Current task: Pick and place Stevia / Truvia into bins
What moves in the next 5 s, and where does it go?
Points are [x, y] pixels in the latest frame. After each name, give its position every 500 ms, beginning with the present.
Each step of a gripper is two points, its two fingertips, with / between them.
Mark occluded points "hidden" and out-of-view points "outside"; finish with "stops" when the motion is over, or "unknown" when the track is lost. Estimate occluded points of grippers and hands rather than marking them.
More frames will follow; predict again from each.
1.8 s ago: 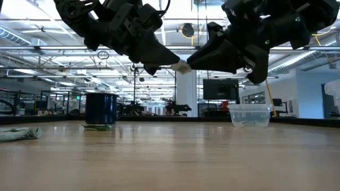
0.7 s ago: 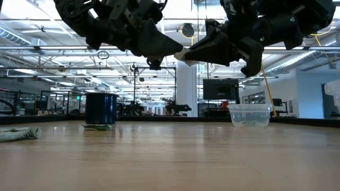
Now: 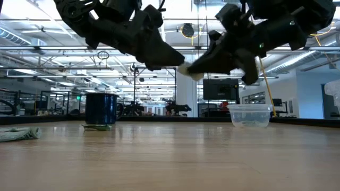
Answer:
beige sweetener packet: [191, 71] [233, 85] [257, 100] [255, 114] [254, 121] stops
green sweetener packet: [97, 127] [97, 127] [97, 127] [97, 127] [93, 127] [83, 127] [77, 126] [83, 120] [116, 89] [149, 58] [161, 51]
robot's left gripper: [183, 62]/[182, 58] [175, 78]/[176, 76] [174, 80]/[176, 77] [169, 88]/[170, 86] [126, 119]/[121, 117] [95, 128]/[89, 131] [89, 104]/[85, 107] [77, 126]/[71, 131] [94, 119]/[94, 119] [145, 49]/[145, 49] [161, 30]/[161, 30]
robot's right gripper: [193, 69]/[193, 69] [232, 80]/[232, 80] [253, 97]/[253, 97] [254, 100]/[254, 100] [228, 64]/[229, 66] [220, 59]/[220, 60] [213, 48]/[213, 50] [209, 59]/[210, 60] [202, 68]/[202, 68] [187, 58]/[183, 55] [178, 42]/[174, 39]

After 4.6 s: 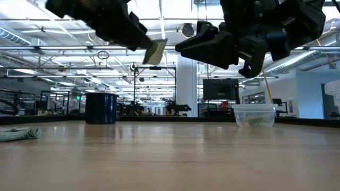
green sweetener packet: [155, 51] [162, 51] [169, 50] [176, 49] [210, 46] hidden hidden hidden hidden hidden hidden
robot's left gripper: [151, 44]/[150, 44] [163, 24]/[163, 24] [168, 32]/[168, 32] [171, 42]/[170, 42] [168, 60]/[168, 60] [160, 72]/[160, 72] [158, 74]/[159, 74] [160, 74]/[160, 74] [159, 74]/[160, 75] [105, 87]/[103, 85] [41, 109]/[37, 109]
robot's right gripper: [185, 54]/[181, 50] [176, 40]/[173, 38] [180, 37]/[175, 35] [176, 48]/[175, 47] [181, 66]/[181, 66] outside outside outside outside [245, 25]/[241, 25] [212, 55]/[212, 52]

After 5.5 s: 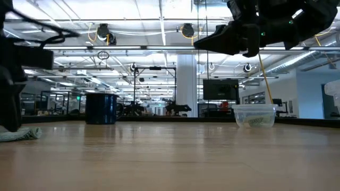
beige sweetener packet: [12, 130] [33, 125] [86, 106] [134, 75] [163, 58] [166, 61] [167, 63] [180, 79] [214, 93] [249, 106] [254, 115]
robot's left gripper: [19, 124]/[14, 128] [22, 133]/[20, 134] [116, 92]/[116, 92] [158, 57]/[158, 57] [160, 52]/[160, 52] [164, 53]/[164, 53] [165, 57]/[164, 56] [165, 62]/[164, 60] [157, 77]/[157, 76] [157, 78]/[156, 76] [119, 92]/[112, 87]
robot's right gripper: [198, 44]/[197, 44] [197, 44]/[196, 43] [194, 65]/[192, 64] [178, 65]/[176, 64] [172, 65]/[169, 64] [169, 64]/[166, 63] [167, 64]/[167, 64] [180, 81]/[180, 81] [245, 83]/[245, 83] [252, 102]/[253, 101] [237, 84]/[238, 83]

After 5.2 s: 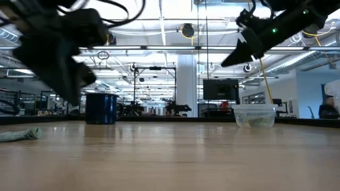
pale green sweetener packet: [20, 135] [22, 135] [72, 116] [122, 87] [163, 65] [162, 68] [161, 71] [154, 98] [147, 124] stops
robot's left gripper: [78, 103]/[68, 97] [41, 135]/[28, 136] [77, 117]/[76, 117] [158, 69]/[158, 69] [166, 64]/[166, 64] [164, 69]/[164, 69] [164, 70]/[164, 70] [165, 65]/[165, 66] [165, 67]/[165, 67] [150, 56]/[151, 57] [127, 45]/[128, 46]
robot's right gripper: [225, 63]/[226, 63] [222, 59]/[223, 59] [212, 47]/[212, 48] [192, 69]/[192, 70] [175, 69]/[176, 71] [170, 72]/[171, 75] [169, 69]/[170, 71] [170, 70]/[171, 73] [173, 82]/[173, 82] [156, 100]/[157, 100] [154, 123]/[156, 122]

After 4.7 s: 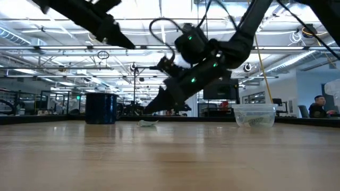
pale green sweetener packet: [147, 124] [146, 123] [156, 101] hidden hidden hidden hidden hidden hidden hidden hidden
robot's left gripper: [136, 46]/[137, 47] [127, 51]/[128, 52] [127, 55]/[129, 56] [127, 56]/[128, 56] [126, 56]/[129, 56] [128, 54]/[130, 53] [129, 52]/[132, 51] [100, 49]/[102, 47] [82, 48]/[81, 43] [81, 56]/[80, 50] [86, 44]/[82, 36]
robot's right gripper: [152, 110]/[153, 109] [156, 125]/[157, 124] [163, 102]/[163, 102] [310, 22]/[309, 23] outside outside outside [305, 14]/[294, 21] [284, 47]/[280, 49] [282, 54]/[279, 56] [294, 35]/[289, 37]

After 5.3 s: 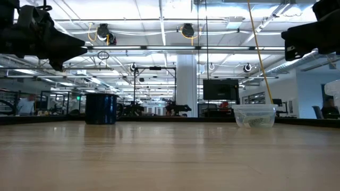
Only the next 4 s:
robot's right gripper: [288, 44]/[283, 46] [285, 46]/[281, 48] [283, 29]/[279, 32] stops

